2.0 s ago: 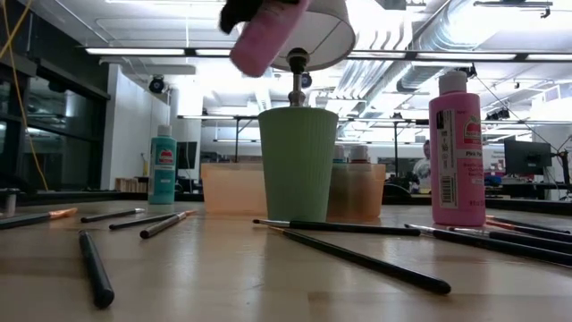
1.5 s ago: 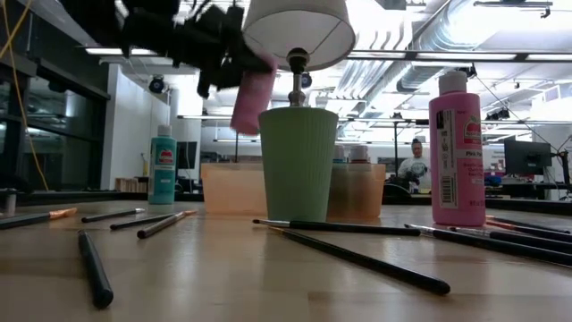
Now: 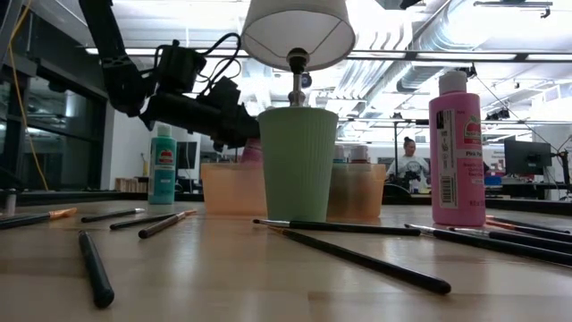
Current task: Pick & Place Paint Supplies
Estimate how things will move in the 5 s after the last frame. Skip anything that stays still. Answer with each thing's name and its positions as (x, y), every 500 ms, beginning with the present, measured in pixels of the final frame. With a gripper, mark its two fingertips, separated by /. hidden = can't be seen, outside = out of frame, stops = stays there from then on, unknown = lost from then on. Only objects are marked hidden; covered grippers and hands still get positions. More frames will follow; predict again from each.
pink paint bottle: (256, 157) (260, 162) (263, 165) (266, 165) (268, 163) (268, 162) (265, 162) stops
robot's left gripper: (271, 125)/(276, 120) (274, 130)/(279, 123) (277, 142)/(283, 135) (275, 147)/(283, 137) (277, 140)/(286, 122) (275, 127)/(283, 108) (269, 115)/(273, 94) (243, 104)/(243, 83) (217, 85)/(215, 62) (210, 55)/(202, 27) (207, 55)/(197, 26)
robot's right gripper: outside/(405, 7) outside/(404, 7) outside/(404, 7) outside/(405, 7) outside/(404, 7) outside/(405, 6) outside/(419, 12) outside/(434, 12) outside/(448, 15) (429, 17)/(453, 40) (441, 34)/(476, 46)

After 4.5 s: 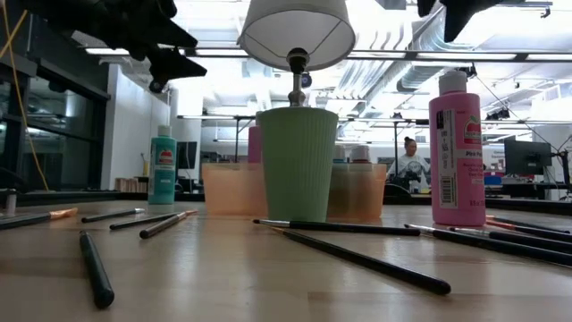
pink paint bottle: (457, 152) (457, 152) (457, 152) (457, 152) (456, 152) (456, 152) (456, 152) (446, 132) (434, 108) (422, 84) (390, 62)
robot's left gripper: (210, 55)/(202, 27) (207, 55)/(197, 26) (206, 54)/(193, 22) (206, 55)/(193, 23) (206, 55)/(193, 23) (206, 55)/(193, 23) (206, 55)/(193, 23) (206, 55)/(193, 23) (205, 55)/(193, 22) (206, 51)/(193, 15) (218, 24)/outside
robot's right gripper: (429, 17)/(453, 40) (441, 34)/(476, 46) (436, 64)/(476, 67) (440, 83)/(480, 83) (435, 94)/(475, 97) (436, 84)/(476, 88) (447, 91)/(475, 94) (441, 94)/(462, 97) (439, 88)/(456, 91) (421, 31)/(437, 38) outside/(408, 7)

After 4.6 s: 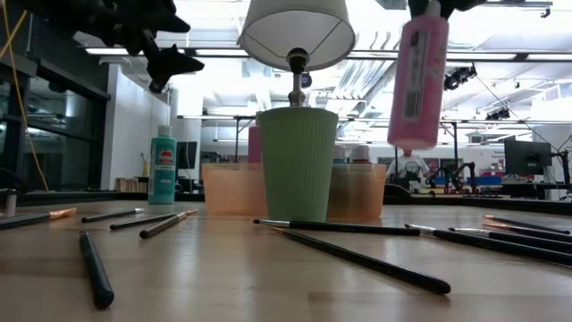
pink paint bottle: (419, 79) (383, 58) (347, 38) (314, 31) (292, 24) (287, 23) (285, 26) (271, 34) (250, 77) (247, 113) (252, 143)
robot's left gripper: (208, 48)/(196, 11) (223, 15)/outside outside outside (311, 14)/outside (316, 7)/outside (317, 4)/outside (301, 11)/outside (266, 37)/(272, 18) (264, 77)/(272, 64) (271, 112)/(280, 101)
robot's right gripper: (423, 19)/(438, 28) outside/(402, 10) outside/(370, 5) outside outside outside outside outside/(364, 3) outside stops

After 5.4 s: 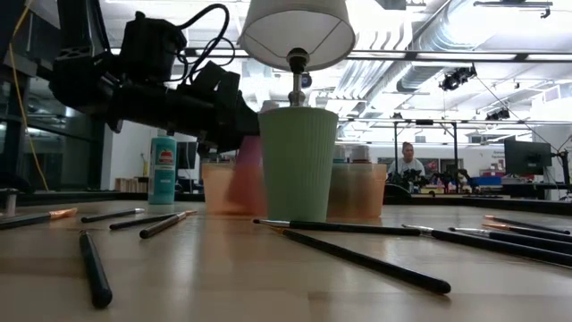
robot's left gripper: (271, 123)/(281, 113) (275, 123)/(283, 111) (276, 116)/(287, 95) (258, 88)/(268, 66) (209, 65)/(227, 49) (175, 68)/(198, 62) (156, 94)/(182, 90) (156, 108)/(182, 106) (157, 109)/(183, 107) (155, 117)/(177, 117) (158, 117)/(176, 117)
robot's right gripper: outside outside outside outside outside outside (420, 4)/(418, 39) (426, 13)/(415, 43) (449, 23)/(433, 52) (452, 23)/(436, 53) (457, 19)/(439, 51)

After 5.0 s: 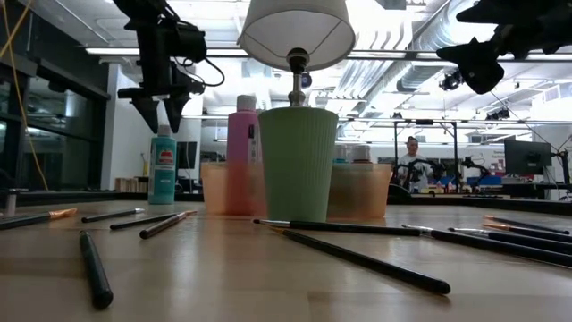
teal paint bottle: (163, 166) (163, 166) (163, 166) (163, 166) (167, 165) (197, 136) (193, 130) (178, 132) (160, 141) (175, 125) (206, 118)
robot's left gripper: (158, 117)/(176, 117) (155, 114)/(170, 116) (159, 119)/(174, 120) (160, 120)/(170, 120) (164, 119)/(172, 119) (192, 91)/(198, 88) (206, 82)/(211, 79) (186, 85)/(191, 83) (165, 94)/(169, 92) (174, 73)/(172, 68) (214, 60)/(210, 57)

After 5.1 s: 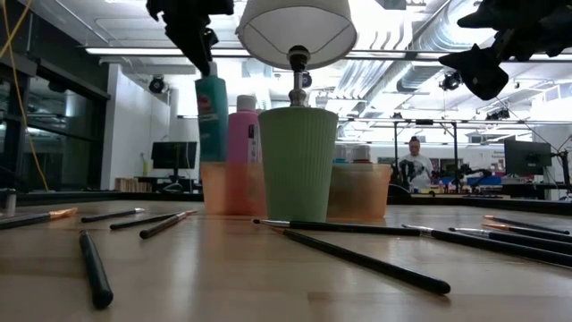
robot's left gripper: (218, 63)/(214, 60) (236, 81)/(233, 79) (238, 90)/(233, 87) (231, 88)/(227, 85) (207, 41)/(208, 33) (191, 17)/(193, 4) (159, 20)/(155, 1) (149, 38)/(139, 17) (150, 65)/(141, 49) stops
robot's right gripper: (458, 25)/(441, 59) (458, 25)/(441, 58) (458, 25)/(441, 59) (458, 25)/(441, 59) (452, 14)/(446, 56) (440, 44)/(447, 81) (432, 35)/(452, 65) (469, 96)/(512, 102) (476, 171)/(520, 169) (469, 199)/(507, 198) (464, 210)/(501, 211)

